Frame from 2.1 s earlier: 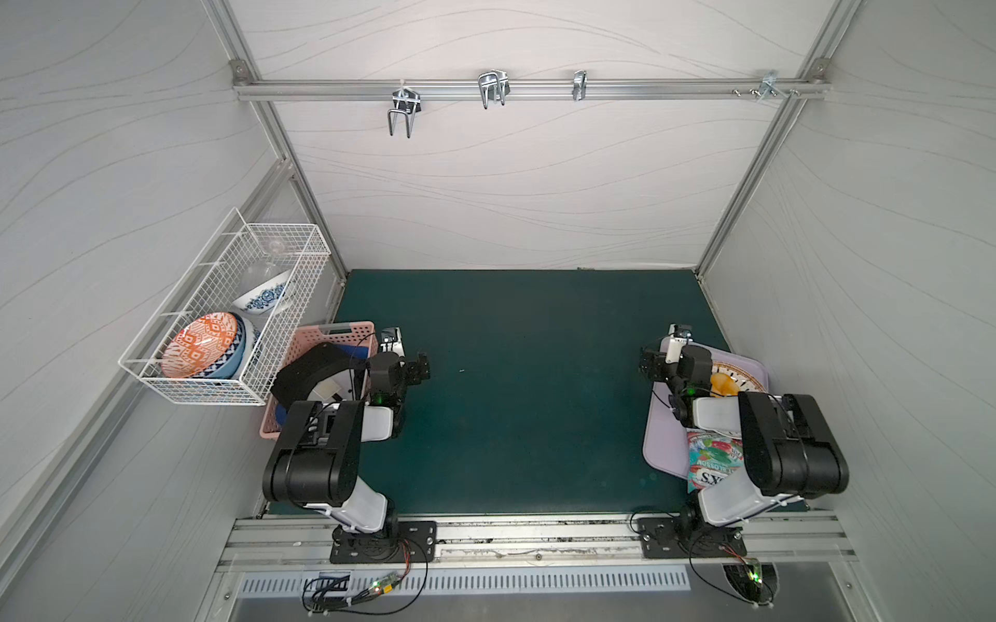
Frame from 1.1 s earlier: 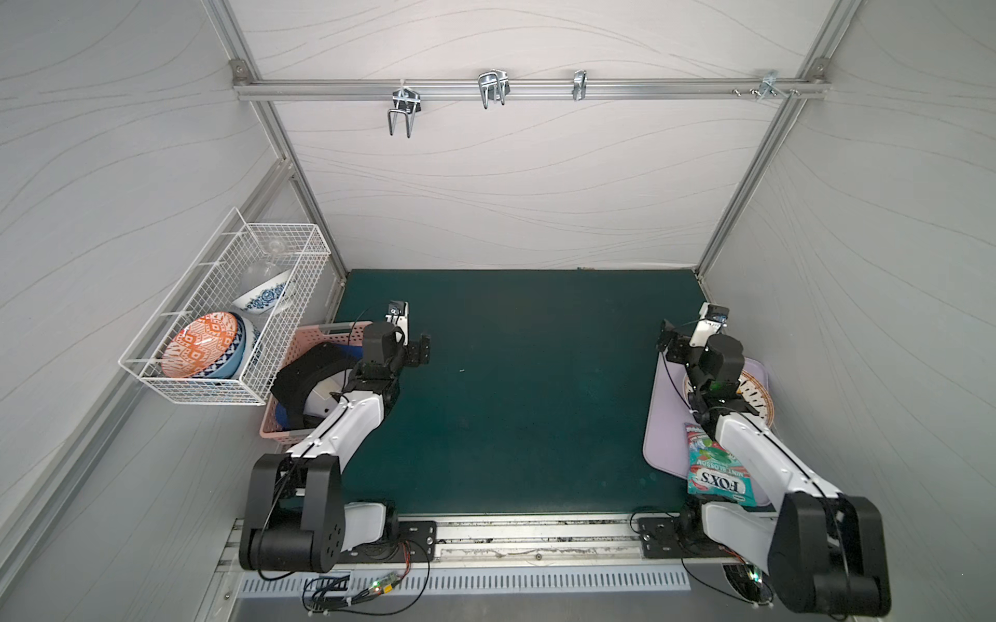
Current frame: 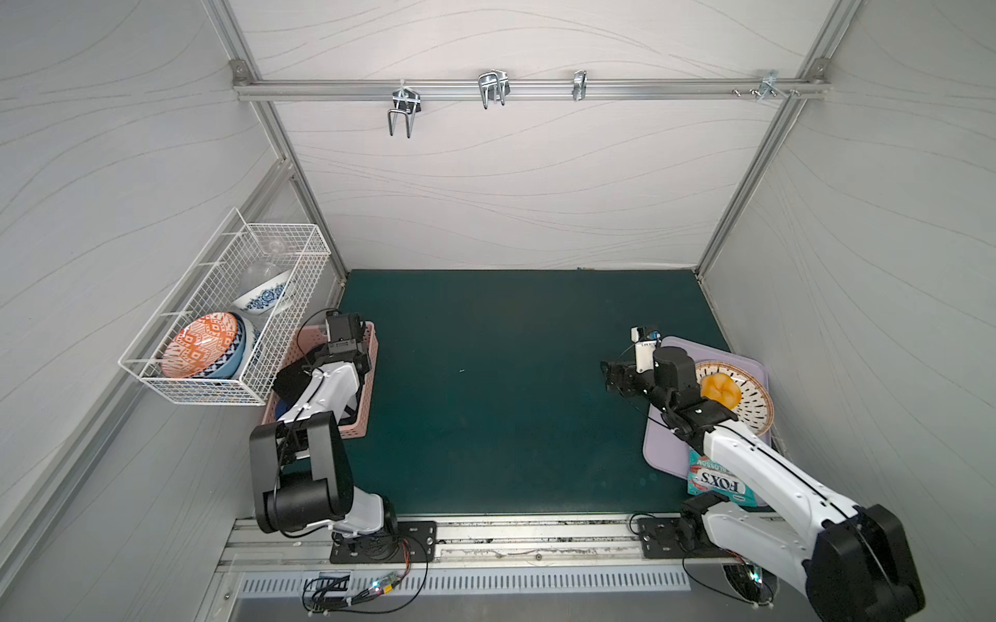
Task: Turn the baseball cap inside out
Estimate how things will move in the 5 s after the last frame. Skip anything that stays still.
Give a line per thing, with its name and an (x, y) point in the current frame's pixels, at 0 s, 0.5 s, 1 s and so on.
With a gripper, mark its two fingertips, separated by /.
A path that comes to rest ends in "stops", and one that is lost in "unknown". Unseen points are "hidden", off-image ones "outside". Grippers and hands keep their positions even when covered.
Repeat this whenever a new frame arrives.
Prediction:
black baseball cap: (316, 379) (317, 380) (318, 380) (327, 374) (352, 360) (390, 342) (461, 322) (510, 372) (520, 389) (539, 363) (558, 338)
blue baseball cap: (319, 386) (319, 386) (319, 386) (327, 383) (350, 375) stops
pink plastic basket: (321, 379) (321, 379) (320, 379) (327, 377) (350, 370) stops
robot's left gripper: (327, 364)/(351, 359) (337, 367)/(375, 353) (360, 363)/(366, 360) (368, 354)/(369, 354) (378, 334)/(379, 334) (383, 295)/(384, 295) (458, 293)/(459, 293) (513, 341)/(513, 341) (524, 362)/(524, 362) (486, 319)/(510, 330) (500, 318)/(537, 344)
robot's right gripper: (605, 363)/(640, 359) (602, 371)/(637, 366) (599, 376)/(633, 370) (599, 375)/(634, 370) (601, 374)/(636, 370) (600, 353)/(636, 348) (584, 335)/(611, 310) (572, 363)/(585, 322) (562, 374)/(561, 338) (572, 371)/(572, 370) (587, 344)/(587, 344)

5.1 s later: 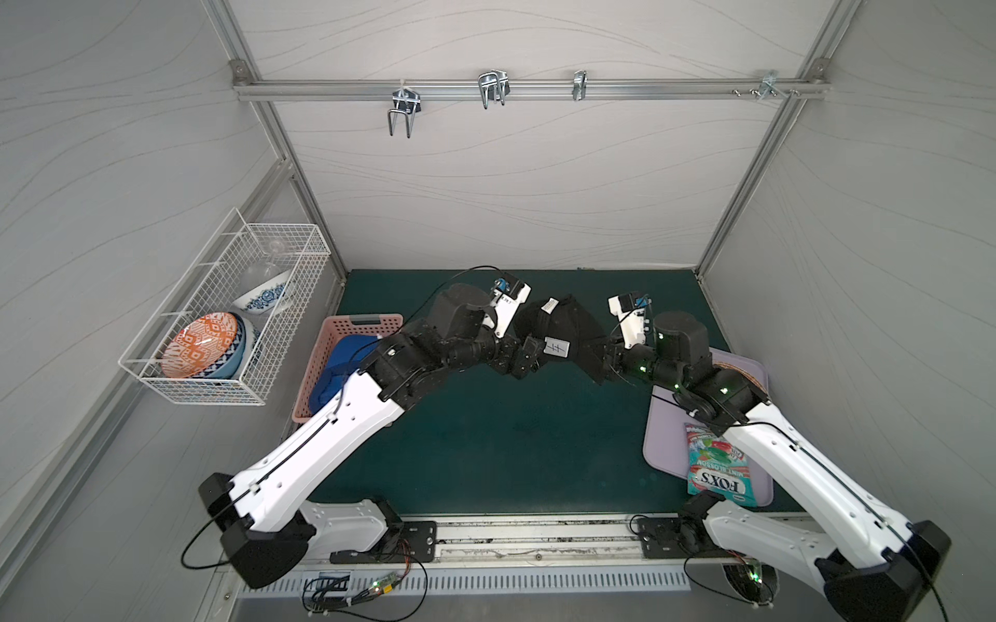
black baseball cap: (560, 334) (564, 346) (560, 363) (559, 381) (569, 361) (571, 351) (566, 362) (563, 369) (567, 344) stops
robot's left gripper: (508, 320)/(545, 347) (533, 311)/(559, 330) (530, 323)/(532, 324) (521, 339)/(524, 343) (483, 317)/(512, 327) (527, 352)/(540, 354) (505, 335)/(506, 335) (516, 348)/(518, 350) (458, 324)/(480, 326) (501, 361)/(528, 365) (512, 351)/(516, 351)
robot's right gripper: (586, 343)/(587, 343) (589, 351)/(589, 351) (595, 358)/(596, 358) (592, 375)/(592, 375) (602, 356)/(602, 356) (599, 351)/(600, 351) (595, 363)/(595, 363) (595, 368)/(595, 367) (604, 348)/(604, 348) stops

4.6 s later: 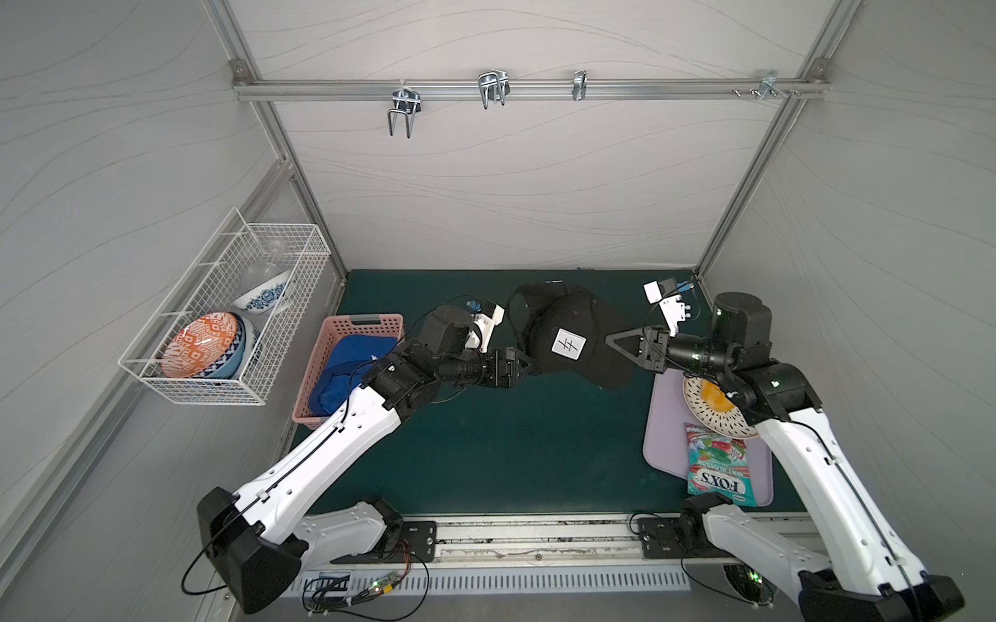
black baseball cap: (573, 333) (565, 337) (563, 327) (568, 301) (565, 286) (559, 284) (558, 289) (568, 287) (582, 306) (562, 393) (548, 428)
robot's left gripper: (507, 360)/(534, 365) (507, 350)/(508, 350) (500, 341)/(501, 340) (479, 340)/(483, 335) (524, 306)/(522, 310) (509, 264)/(507, 274) (504, 253)/(503, 255) (491, 268)/(481, 272) (471, 343)/(485, 342) (489, 361)/(501, 381) (520, 365)/(525, 407)
robot's right gripper: (608, 338)/(608, 338) (606, 341)/(606, 341) (607, 320)/(606, 321) (610, 298)/(610, 298) (609, 279)/(609, 279) (604, 299)/(604, 300) (604, 307)/(603, 308) (616, 302)/(615, 302) (617, 311)/(617, 311) (605, 399)/(605, 398) (600, 425)/(599, 424)

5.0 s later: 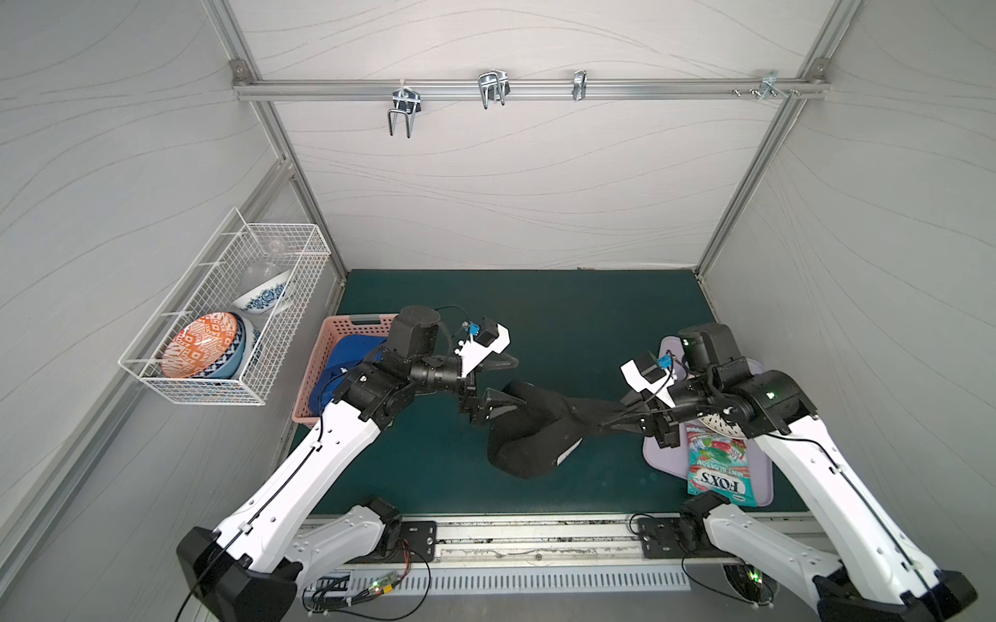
black baseball cap: (548, 428) (543, 453) (543, 440) (518, 429) (504, 396) (504, 374) (509, 371) (512, 372) (517, 359) (516, 348) (511, 350)
robot's left gripper: (520, 365)/(525, 407) (538, 413)/(529, 429) (526, 414)/(525, 415) (527, 396)/(527, 396) (519, 345)/(519, 345) (508, 329)/(509, 329) (502, 325)/(502, 325) (490, 330)/(493, 321) (489, 339)/(491, 327) (505, 354)/(511, 349) (528, 361)/(527, 364)
robot's right gripper: (600, 425)/(599, 424) (595, 435)/(594, 434) (591, 424)/(591, 423) (589, 445)/(586, 399) (602, 362)/(634, 353) (537, 381)/(569, 373) (534, 375)/(534, 375) (552, 368)/(552, 368) (553, 345)/(553, 345) (551, 335)/(551, 335) (545, 338)/(545, 338)

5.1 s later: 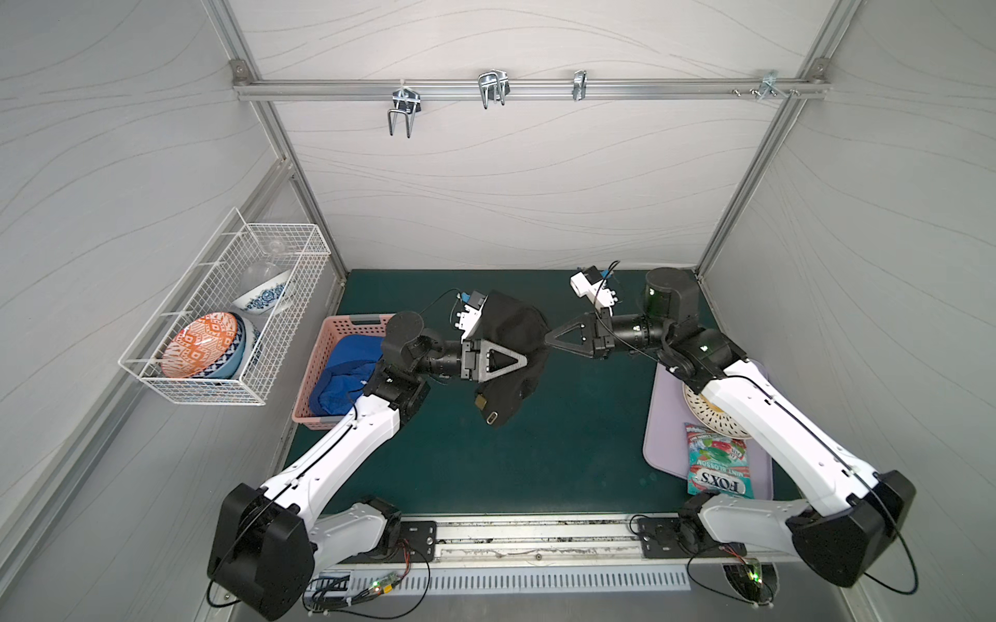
black baseball cap: (510, 351) (512, 359) (510, 371) (511, 384) (521, 384) (548, 357) (577, 326) (567, 334) stops
robot's left gripper: (528, 359)/(527, 362) (521, 346)/(521, 346) (521, 343)/(521, 344) (527, 356)/(527, 356) (528, 358)/(528, 358) (493, 340)/(495, 336) (467, 339)/(478, 332) (462, 354)/(478, 347) (491, 368)/(509, 363) (513, 373)/(528, 367) (528, 351)/(537, 347)
robot's right gripper: (546, 338)/(546, 338) (551, 352)/(551, 352) (571, 367)/(576, 355) (541, 396)/(547, 366) (550, 383)/(552, 375) (569, 357)/(569, 357) (607, 300)/(607, 300) (543, 332)/(558, 317) (602, 303)/(633, 304) (615, 342)/(637, 356) (607, 335)/(624, 348)

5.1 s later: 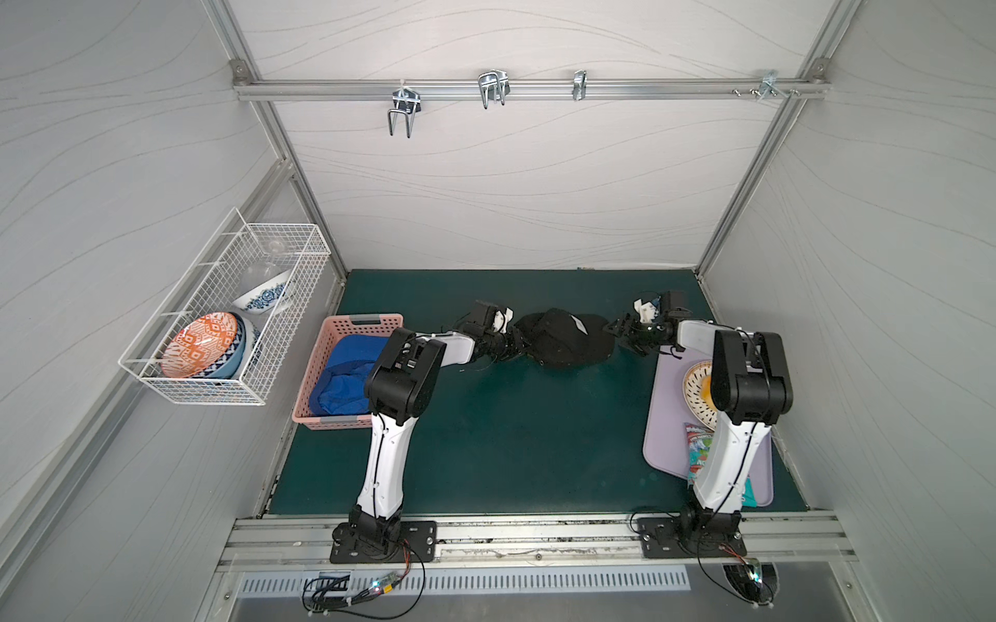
blue baseball cap: (350, 375) (350, 375) (350, 375) (350, 375) (350, 375) (352, 375) (357, 373) (383, 347) (409, 320) (513, 346) (521, 355)
robot's left gripper: (529, 351)/(536, 348) (532, 352)/(533, 352) (511, 357)/(519, 353) (481, 335)/(505, 331) (377, 338)/(416, 334) (351, 370)/(373, 364) (372, 377)/(385, 374) (369, 347)/(370, 347) (425, 298)/(425, 298) (514, 330)/(515, 330) (527, 332)/(528, 332)
robot's right gripper: (606, 329)/(621, 341) (603, 328)/(603, 328) (604, 327)/(607, 332) (626, 313)/(643, 329) (615, 317)/(640, 321) (573, 362)/(600, 354) (569, 365)/(595, 357) (571, 361)/(598, 354) (580, 353)/(606, 336) (580, 374)/(603, 334) (571, 367)/(592, 321)

